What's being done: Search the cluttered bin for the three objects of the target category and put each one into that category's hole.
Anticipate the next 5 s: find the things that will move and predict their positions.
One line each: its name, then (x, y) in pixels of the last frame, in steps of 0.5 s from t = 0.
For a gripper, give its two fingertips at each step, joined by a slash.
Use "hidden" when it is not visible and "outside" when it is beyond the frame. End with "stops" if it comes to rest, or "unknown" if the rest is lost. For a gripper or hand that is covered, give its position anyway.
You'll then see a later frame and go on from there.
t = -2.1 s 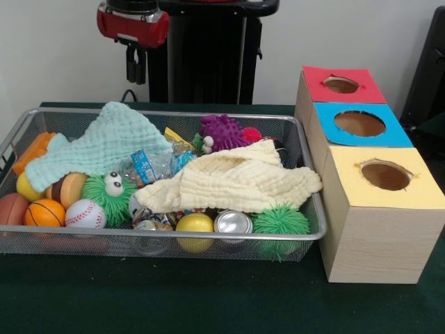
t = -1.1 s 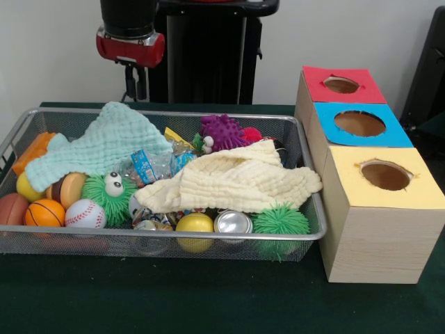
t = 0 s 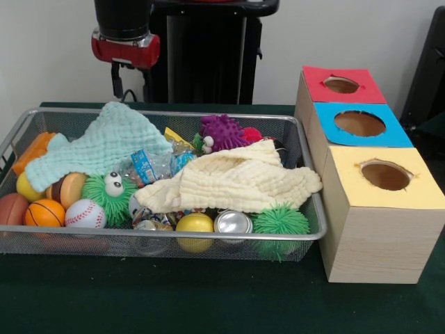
mint green cloth: (102, 147) (102, 147) (102, 148) (102, 148) (102, 148) (102, 148) (101, 147) (104, 125) (117, 73) (128, 41) (140, 35)
gripper: (140, 101)/(119, 97) (144, 118)/(123, 115) (155, 136)/(134, 132) (156, 138)/(135, 134) (148, 139)/(135, 137) (141, 139)/(141, 139) (132, 131)/(132, 131) (114, 69)/(114, 69) (116, 9)/(116, 9) outside outside

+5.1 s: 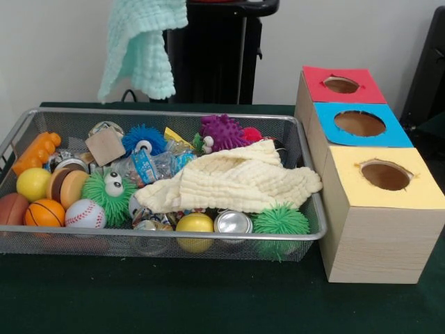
mint green cloth: (142, 34) (171, 40) (189, 49) (193, 59) (191, 92) (191, 133) stops
gripper: outside outside outside (192, 3)/(192, 3) (206, 14)/(180, 9) (205, 23)/(179, 18) (200, 33)/(175, 28) (189, 82)/(165, 76) (189, 103)/(166, 98) (188, 104)/(165, 99) (191, 112)/(169, 107)

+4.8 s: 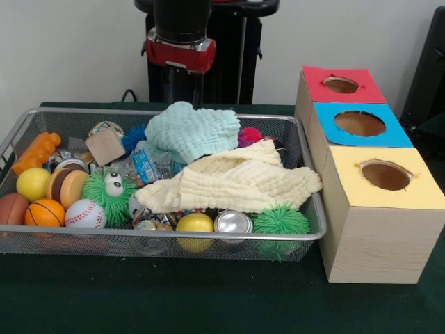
mint green cloth: (191, 133) (191, 134) (189, 134) (188, 134) (189, 134) (188, 132) (186, 128) (177, 125) (120, 111) (70, 91) (65, 94)
gripper: (189, 107)/(167, 102) (192, 121)/(170, 116) (189, 125)/(167, 120) (181, 131)/(165, 126) (172, 130)/(172, 130) (168, 125)/(168, 125) (161, 87)/(161, 87) (150, 81)/(150, 81) (103, 56)/(103, 56) (58, 31)/(58, 31) (55, 35)/(55, 35)

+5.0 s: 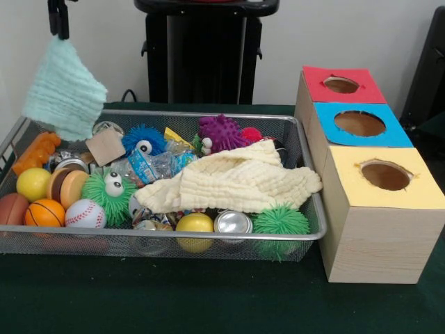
mint green cloth: (65, 94) (83, 139) stops
gripper: (55, 36)/(55, 36) (71, 46)/(49, 38) (76, 50)/(53, 42) (124, 80)/(99, 73) (183, 99)/(157, 94) (209, 107)/(184, 102) (215, 122)/(189, 117) (208, 145)/(180, 140) (201, 162)/(171, 156) (202, 179)/(170, 173) (216, 203)/(186, 198)

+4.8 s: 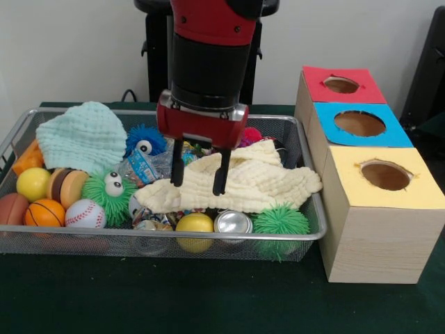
gripper: (208, 192)/(177, 186) (215, 206)/(186, 200) (196, 199)/(166, 193) (172, 183)/(142, 176) (173, 181)/(143, 173) (181, 172)/(152, 165) (191, 167)/(164, 161) (215, 176)/(188, 171) (219, 182)/(193, 177) (214, 197)/(188, 192) (195, 201)/(191, 200)

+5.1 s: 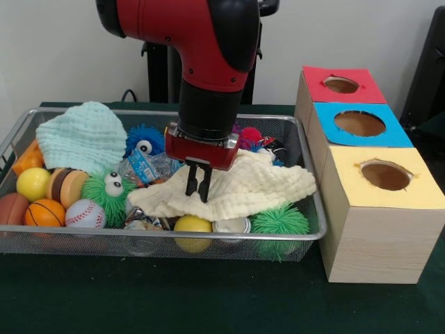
pale yellow cloth: (225, 189) (224, 187) (225, 182) (191, 164) (167, 155) (148, 147) (138, 143) (131, 135) (122, 119) (103, 111) (84, 111)
gripper: (191, 200)/(191, 200) (190, 197)/(190, 197) (187, 159)/(187, 159) (160, 118)/(160, 118) (137, 104)/(137, 104) (116, 93)/(116, 93) (109, 92)/(109, 92) (107, 83)/(107, 83) (102, 59)/(102, 59) (78, 49)/(78, 49) (59, 53)/(58, 52)

